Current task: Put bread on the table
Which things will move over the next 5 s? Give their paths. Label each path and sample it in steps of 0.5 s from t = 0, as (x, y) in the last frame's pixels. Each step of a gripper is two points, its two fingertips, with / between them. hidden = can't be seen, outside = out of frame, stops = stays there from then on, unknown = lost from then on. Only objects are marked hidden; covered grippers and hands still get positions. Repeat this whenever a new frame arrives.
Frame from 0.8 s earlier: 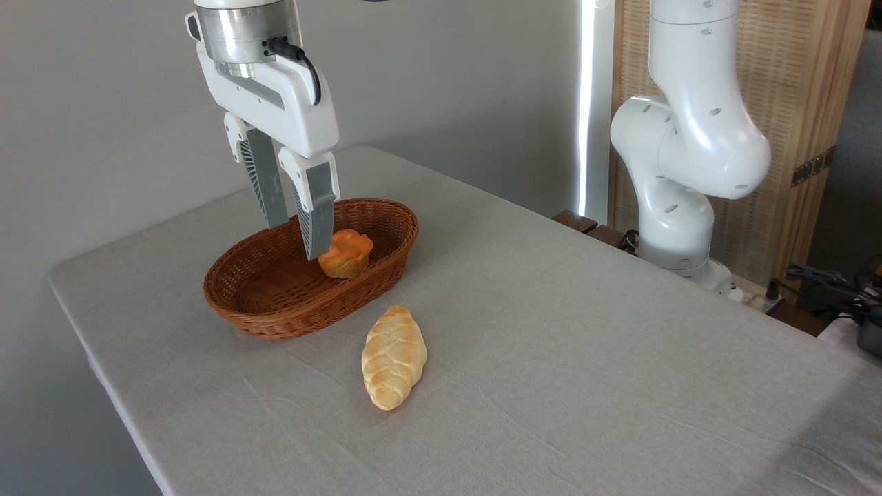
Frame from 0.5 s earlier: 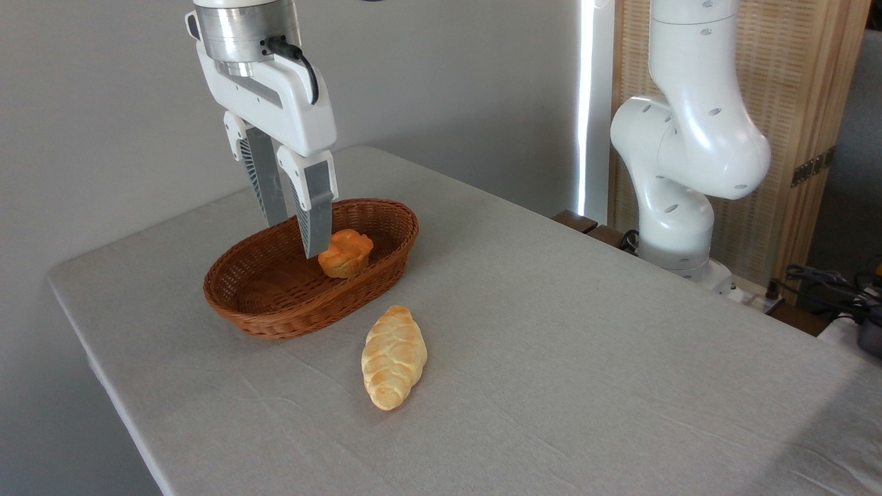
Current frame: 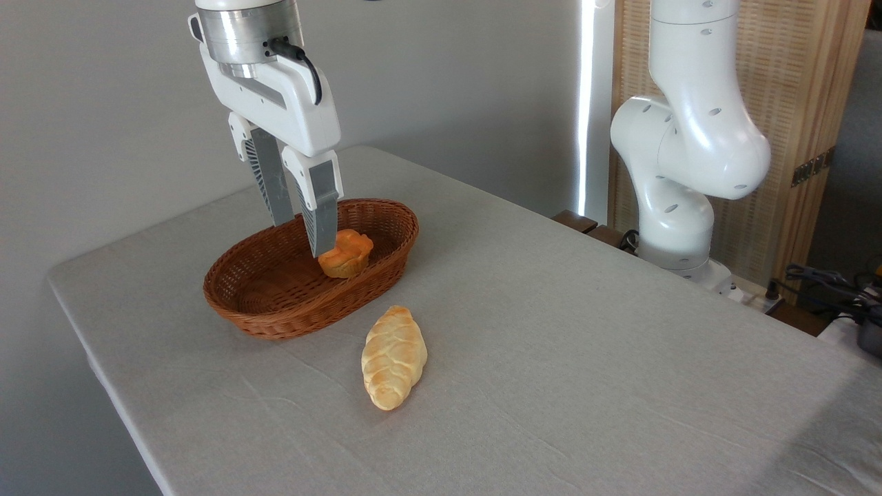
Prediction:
orange muffin: (345, 254) (345, 254) (345, 254) (345, 254) (345, 254) (345, 254) (345, 255) (346, 256) (337, 253) (335, 237) (381, 257)
robot gripper: (324, 254)/(284, 222) (324, 254)/(284, 222) (321, 256)/(283, 225) (317, 252)/(287, 222) (323, 247)/(301, 219) (341, 259)/(321, 232) (347, 268)/(333, 242) (346, 268)/(340, 252) (335, 258)/(333, 245) (333, 239)/(331, 227) (380, 258)/(375, 246)

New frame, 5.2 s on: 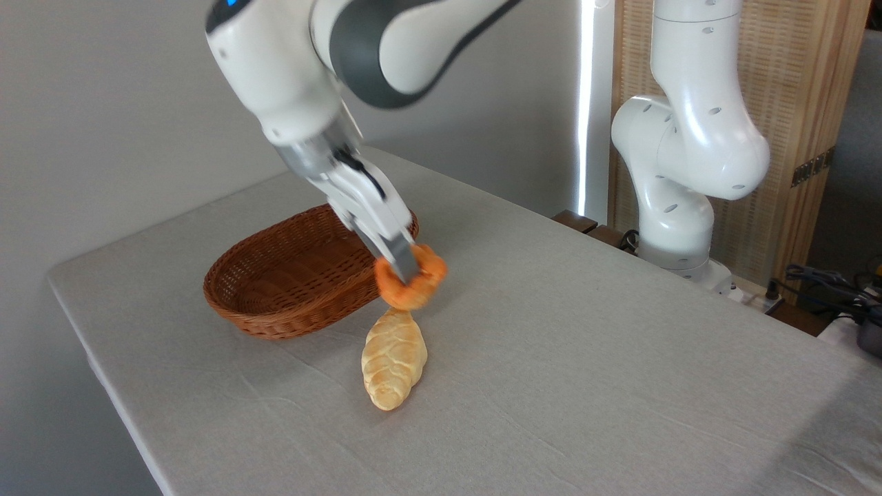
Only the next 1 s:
orange muffin: (411, 277) (436, 304) (446, 315)
robot gripper: (409, 278)/(404, 265) (439, 300)/(429, 286) (391, 273)/(368, 250)

